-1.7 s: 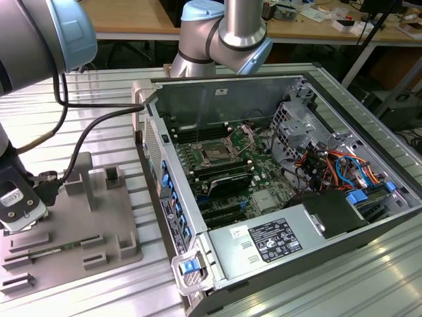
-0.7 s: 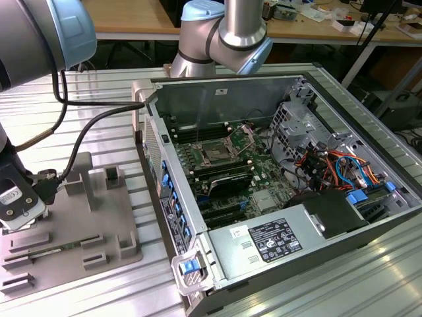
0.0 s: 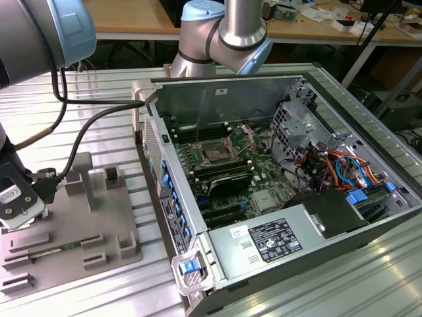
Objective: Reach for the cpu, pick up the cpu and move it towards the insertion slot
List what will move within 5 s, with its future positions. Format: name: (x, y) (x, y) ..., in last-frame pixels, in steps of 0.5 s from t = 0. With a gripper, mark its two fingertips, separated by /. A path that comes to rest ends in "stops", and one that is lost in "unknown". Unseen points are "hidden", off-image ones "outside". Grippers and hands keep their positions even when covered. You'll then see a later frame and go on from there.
square silver CPU: (18, 218) (18, 217) (17, 216) (17, 216) (16, 215) (15, 214) (15, 214) (14, 213) stops
gripper: (43, 220)/(11, 228) (42, 219)/(10, 227) (42, 219)/(10, 226) (41, 218)/(9, 225) (41, 217)/(8, 224) (40, 216)/(8, 224) (40, 216)/(7, 223) (39, 215)/(7, 223) stops

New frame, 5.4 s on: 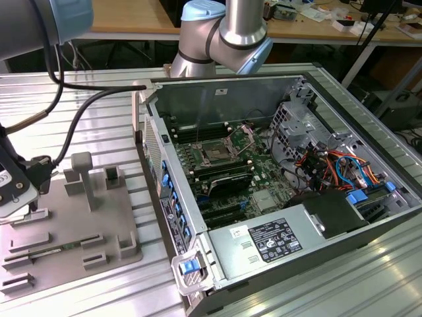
square silver CPU: (12, 210) (11, 210) (10, 209) (9, 207) (5, 202) (3, 198) (2, 197) (1, 195) (0, 193) (0, 191) (0, 188)
gripper: (38, 212)/(4, 220) (37, 211)/(4, 219) (36, 210)/(3, 218) (36, 210)/(2, 217) (32, 203)/outside (31, 202)/outside (31, 202)/outside (29, 200)/outside (27, 197)/outside (26, 194)/outside (25, 192)/outside

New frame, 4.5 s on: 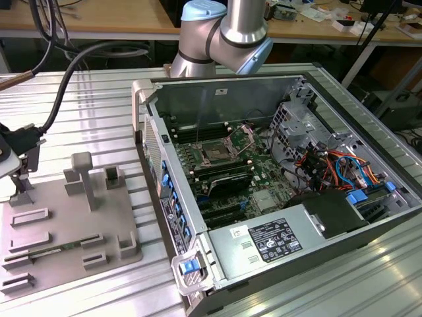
square silver CPU: (0, 191) (0, 188) (0, 185) (0, 182) (0, 179) (0, 175) (0, 171) (0, 167) hidden hidden hidden
gripper: (26, 194)/outside (25, 192)/outside (23, 190)/outside (22, 188)/outside (20, 185)/outside (18, 182)/outside (16, 179)/outside (14, 176)/outside (12, 173)/outside (10, 170)/outside (8, 166)/outside

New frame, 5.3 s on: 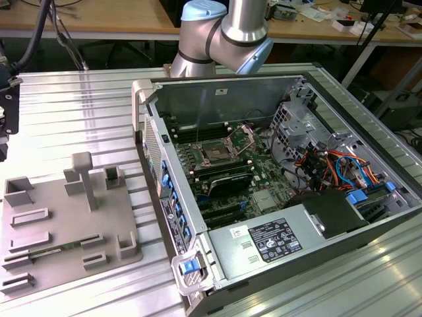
square silver CPU: hidden hidden hidden hidden (0, 152) (1, 150) (2, 149) (8, 148) (15, 147) (20, 146) (28, 145)
gripper: (7, 165)/outside (7, 165)/outside (11, 164)/outside (16, 163)/outside (25, 162)/outside (34, 160)/outside (33, 158)/outside (37, 157)/outside (44, 156)/(2, 163) (50, 155)/(9, 162) (57, 154)/(17, 160)

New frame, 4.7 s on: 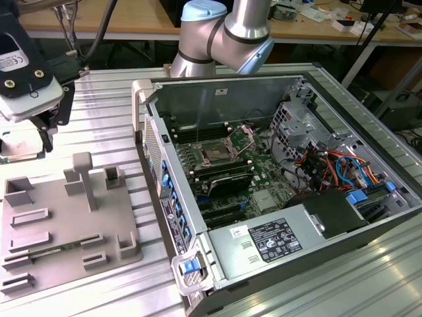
square silver CPU: (22, 146) (32, 145) (42, 144) (50, 143) (58, 142) (66, 141) (70, 139) (73, 138) (76, 136) (78, 136) (80, 135)
gripper: (51, 155)/(11, 161) (61, 153)/(21, 160) (67, 152)/(28, 158) (74, 151)/(36, 157) (81, 150)/(44, 156) (88, 149)/(51, 155) (97, 147)/(60, 153) (98, 146)/(62, 152) (99, 145)/(62, 151) (101, 144)/(65, 150) (102, 144)/(66, 150)

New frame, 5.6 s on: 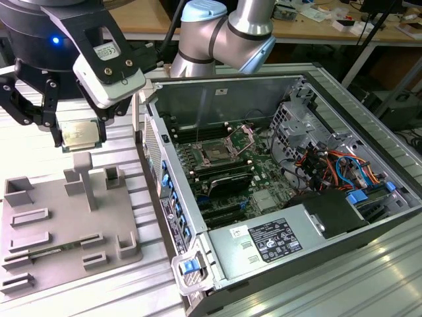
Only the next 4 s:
square silver CPU: (80, 135) (85, 135) (90, 134) (95, 133) (98, 133) (104, 132) (110, 132) (114, 131) (115, 131)
gripper: (102, 144)/(66, 150) (105, 144)/(69, 149) (113, 143)/(77, 148) (114, 143)/(79, 148) (117, 142)/(82, 148) (122, 141)/(87, 147) (129, 140)/(95, 146) (133, 140)/(99, 145) (133, 140)/(99, 145)

